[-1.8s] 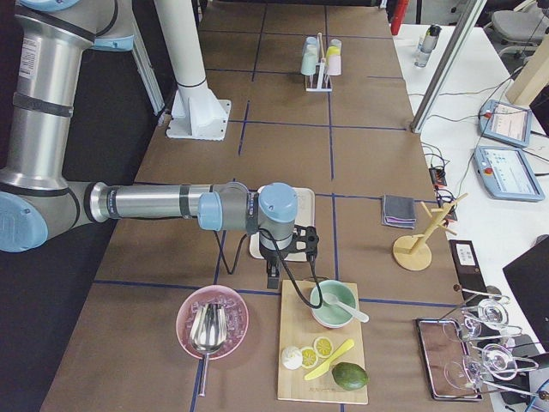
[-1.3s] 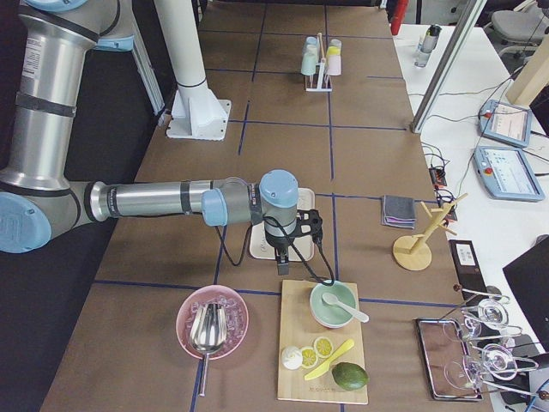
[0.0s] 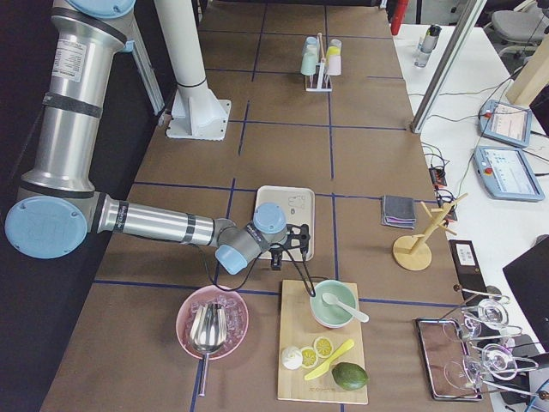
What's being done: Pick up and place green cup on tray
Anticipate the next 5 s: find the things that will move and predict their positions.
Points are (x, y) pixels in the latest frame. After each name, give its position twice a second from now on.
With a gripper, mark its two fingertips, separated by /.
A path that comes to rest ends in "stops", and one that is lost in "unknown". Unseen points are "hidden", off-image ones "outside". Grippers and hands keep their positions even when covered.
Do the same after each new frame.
cream rectangular tray: (283, 222) (283, 222) (283, 222) (283, 217) (292, 193) (302, 170) (303, 146) (301, 123) (290, 124) stops
robot's right gripper: (280, 241)/(279, 264) (279, 246)/(278, 265) (278, 253)/(277, 265) (278, 258)/(278, 259) (281, 243)/(281, 244) (297, 209)/(297, 210) (302, 168)/(302, 169) (295, 146)/(295, 147) (284, 145)/(284, 146) (282, 148)/(282, 149) (289, 145)/(288, 152)

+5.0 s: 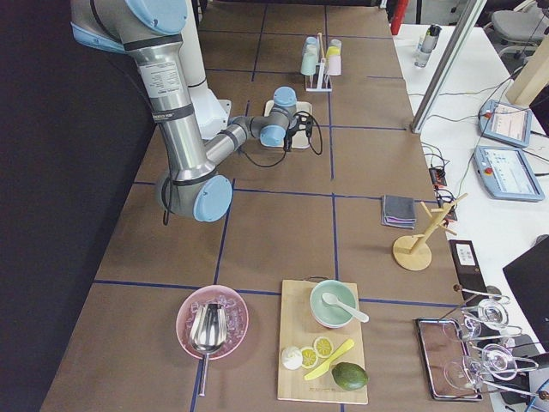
robot's left gripper: outside/(304, 4) outside/(304, 4) outside/(305, 3) outside/(307, 3) outside/(314, 3) outside/(317, 4) outside/(325, 4) outside/(330, 2) (336, 5)/(322, 13) (331, 10)/(315, 19) (327, 16)/(310, 25)
robot's right gripper: (290, 145)/(289, 152) (305, 148)/(304, 159) (309, 182)/(314, 199) (294, 235)/(305, 259) (268, 262)/(273, 291) stops

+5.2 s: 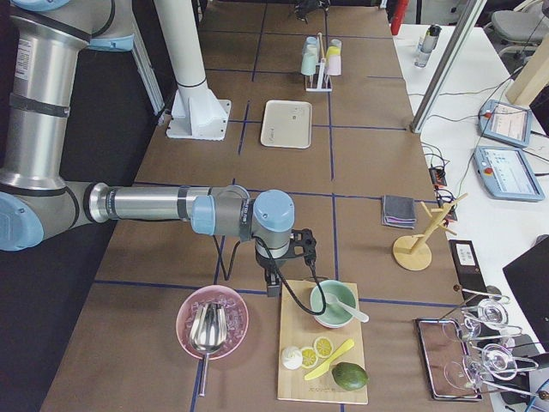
robot's left gripper: (325, 18)/(307, 25) (314, 27)/(297, 30) (312, 36)/(296, 35) (313, 47)/(297, 44) (315, 55)/(300, 52) (317, 59)/(302, 56) (317, 62)/(302, 60) (316, 67)/(301, 65) (315, 71)/(300, 69) stops

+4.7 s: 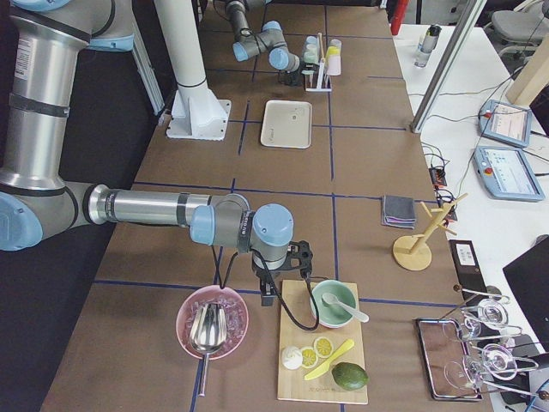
pale green cup: (309, 64) (309, 57) (310, 51) (309, 41) (309, 27) (308, 30) (307, 38) (309, 54) (308, 70) (307, 87) (304, 101)
robot's left gripper: (315, 71)/(302, 70) (316, 69)/(305, 69) (317, 62)/(305, 62) (316, 51)/(305, 52) (317, 35)/(305, 38) (315, 34)/(302, 43) (316, 38)/(303, 49) (317, 54)/(306, 65) (319, 78)/(309, 85) (318, 92)/(307, 99) (314, 105)/(303, 112)

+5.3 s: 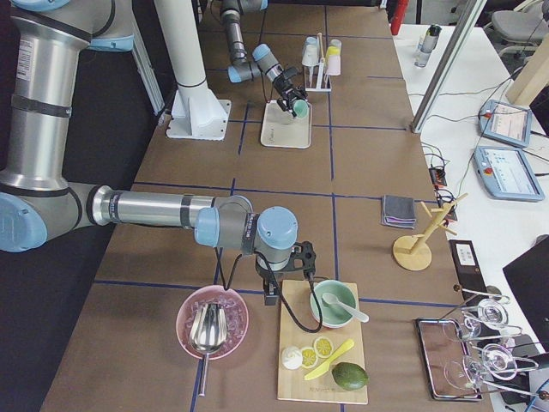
pale green cup: (299, 109) (295, 111) (291, 112) stops
robot's left gripper: (308, 110)/(297, 118) (303, 114)/(291, 122) (302, 112)/(290, 121) (302, 111)/(290, 119) (302, 100)/(288, 108) (309, 86)/(294, 95) (315, 63)/(299, 72) (322, 44)/(306, 54) (335, 18)/(320, 28) outside/(323, 6) outside/(315, 0)
robot's right gripper: (267, 267)/(268, 298) (267, 268)/(268, 298) (268, 267)/(269, 297) (268, 266)/(270, 296) (269, 265)/(271, 296) (270, 265)/(272, 295) (270, 265)/(272, 295) (270, 265)/(272, 295) (271, 265)/(274, 295) (272, 265)/(275, 295) (281, 259)/(283, 289)

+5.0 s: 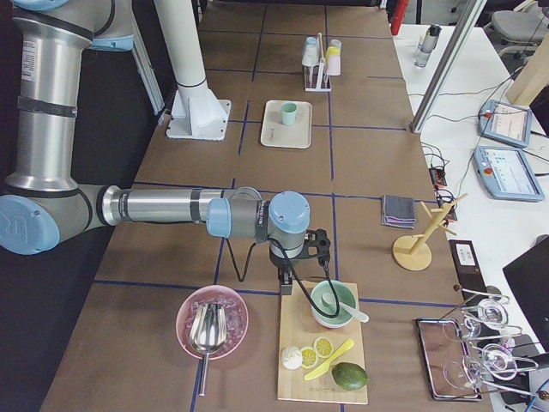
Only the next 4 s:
robot's left gripper: outside/(314, 0) outside/(302, 2) stops

